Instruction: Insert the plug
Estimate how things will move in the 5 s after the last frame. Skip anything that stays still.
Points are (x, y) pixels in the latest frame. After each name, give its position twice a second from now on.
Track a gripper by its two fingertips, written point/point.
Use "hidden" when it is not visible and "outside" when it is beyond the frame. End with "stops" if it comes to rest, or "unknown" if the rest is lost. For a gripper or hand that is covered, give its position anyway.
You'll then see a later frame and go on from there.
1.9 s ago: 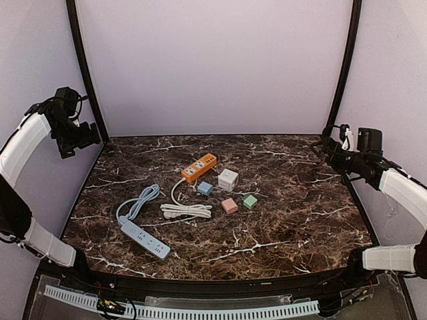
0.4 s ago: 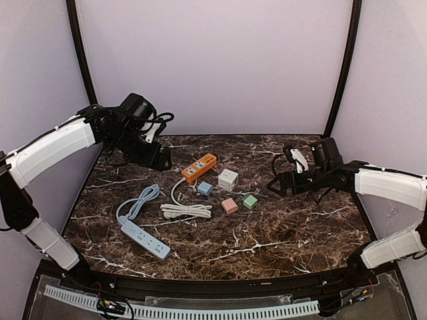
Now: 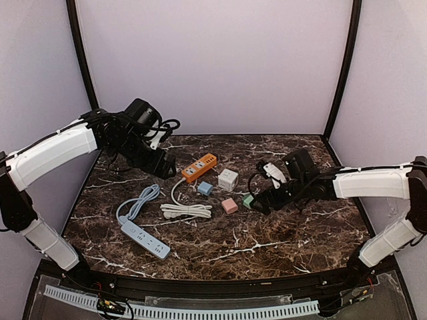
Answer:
green plug adapter: (250, 201) (250, 201) hidden hidden (250, 201) (250, 201) (254, 193) (258, 184) (262, 182) (265, 183) (269, 186)
light blue power strip: (145, 239) (145, 239) (145, 239) (145, 239) (145, 239) (145, 239) (145, 239) (145, 239) (145, 239) (145, 239) (156, 242)
robot's left gripper: (151, 166)/(175, 174) (149, 167)/(172, 175) (149, 168)/(172, 176) (150, 168)/(172, 177) (151, 169)/(173, 178) (142, 173)/(165, 183) (119, 197)/(146, 204) (112, 224)/(139, 220) (117, 230)/(141, 219) (123, 237)/(142, 226) (139, 232)/(146, 226)
robot's right gripper: (251, 205)/(268, 193) (244, 211)/(260, 195) (240, 207)/(256, 191) (241, 209)/(255, 194) (243, 209)/(253, 198) (245, 206)/(250, 200) (249, 198)/(255, 192) (254, 188)/(261, 182) (258, 187)/(265, 180) (262, 188)/(269, 182) (266, 191)/(273, 184)

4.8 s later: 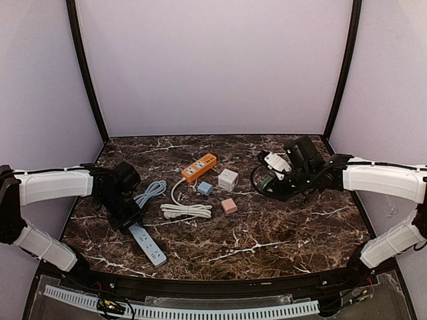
green plug adapter: (268, 185) (270, 188) (272, 189) (270, 186) (266, 180) (259, 173) (250, 171) (242, 169) (241, 168) (242, 169) (241, 164)
light blue power strip: (147, 243) (172, 239) (187, 236) stops
robot's left gripper: (134, 234)/(142, 228) (160, 233)/(168, 227) (171, 233)/(183, 222) (166, 227)/(187, 209) (162, 205)/(185, 190) (194, 169)/(211, 157) (223, 166)/(235, 155) (232, 173)/(241, 162) (235, 171)/(240, 164) (237, 172)/(240, 168) (236, 168)/(238, 164)
robot's right gripper: (265, 190)/(272, 183) (268, 195)/(275, 188) (270, 195)/(277, 188) (268, 194)/(275, 187) (262, 186)/(268, 179) (255, 179)/(260, 171) (244, 181)/(248, 172) (237, 175)/(242, 166) (236, 174)/(241, 164) (234, 178)/(244, 161) (239, 175)/(256, 153)

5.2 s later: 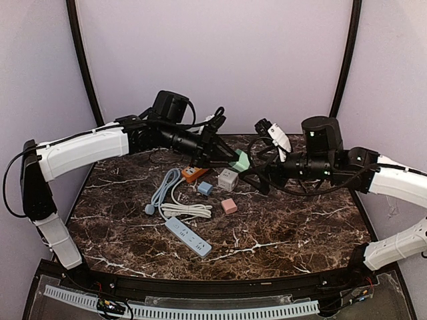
green plug adapter: (240, 161) (244, 149) (247, 137) (251, 125) (251, 125) (252, 124) (251, 127) (254, 131) (238, 134) (205, 156) (200, 187)
robot's left gripper: (233, 162)/(236, 159) (227, 143)/(229, 141) (239, 133)/(240, 130) (244, 129)/(245, 125) (247, 130)/(247, 126) (247, 129)/(247, 124) (240, 146)/(244, 130) (212, 158)/(223, 142) (173, 161)/(194, 156) (142, 168)/(166, 172) (125, 177)/(149, 187)
robot's right gripper: (240, 174)/(258, 155) (263, 135)/(272, 143) (265, 119)/(262, 136) (263, 121)/(260, 137) (256, 121)/(255, 131) (253, 123)/(252, 128) (251, 127)/(251, 131) (255, 133)/(255, 135) (240, 135)/(242, 137) (205, 156)/(209, 156) (198, 189)/(203, 186)

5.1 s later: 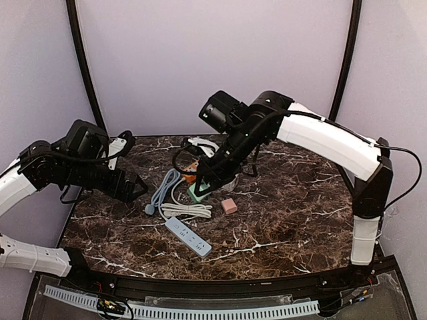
green plug adapter: (199, 191) (202, 204) (203, 220) (201, 235) (202, 240) stops
robot's left gripper: (124, 179)/(147, 189) (118, 186)/(141, 198) (118, 189)/(141, 201) (117, 186)/(140, 199) (108, 180)/(132, 191) (104, 179)/(128, 189) stops
robot's right gripper: (198, 193)/(203, 191) (201, 208)/(207, 205) (201, 224)/(206, 221) (200, 237)/(204, 233) (200, 241)/(205, 238) stops

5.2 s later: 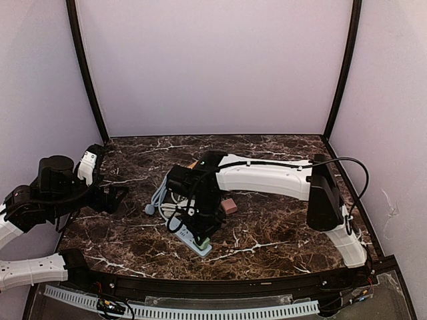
robot's left gripper: (105, 178)/(128, 189) (105, 178)/(128, 189) (104, 177)/(128, 189) (104, 177)/(128, 189) (104, 177)/(128, 189) (104, 177)/(128, 189) (104, 178)/(128, 189) (104, 178)/(128, 189) (105, 178)/(129, 190) (109, 180)/(133, 193) (151, 176)/(171, 192)
robot's right gripper: (201, 244)/(206, 240) (202, 243)/(207, 240) (200, 244)/(205, 241) (198, 247)/(203, 244) (198, 250)/(204, 246) (198, 250)/(204, 246) (194, 258)/(214, 243) (184, 237)/(212, 223) (192, 229)/(220, 217) (209, 214)/(239, 205) (238, 194)/(267, 188)

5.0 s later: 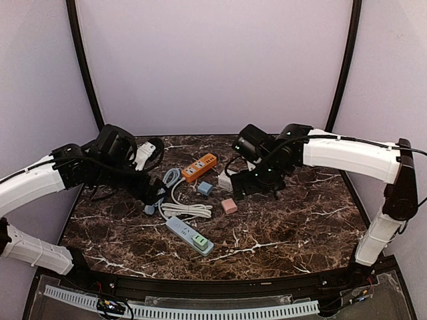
pink plug adapter: (230, 206) (230, 206) (230, 206) (230, 206) (230, 206) (230, 205) (230, 200) (232, 189) (235, 177) (236, 168) (237, 161)
robot's left gripper: (148, 177)/(168, 192) (173, 171)/(194, 183) (171, 161)/(193, 174) (169, 161)/(189, 177) (164, 161)/(185, 177) (161, 163)/(182, 179) (162, 164)/(183, 179) (160, 171)/(182, 182) (160, 178)/(183, 184) (180, 152)/(201, 154) (203, 152)/(220, 149)
robot's right gripper: (235, 195)/(264, 189) (248, 200)/(274, 193) (232, 199)/(253, 189) (220, 210)/(240, 199) (221, 212)/(239, 203) (225, 210)/(236, 204) (227, 208)/(236, 203) (227, 193)/(236, 187) (232, 183)/(241, 176) (232, 168)/(241, 161) (232, 169)/(240, 160)

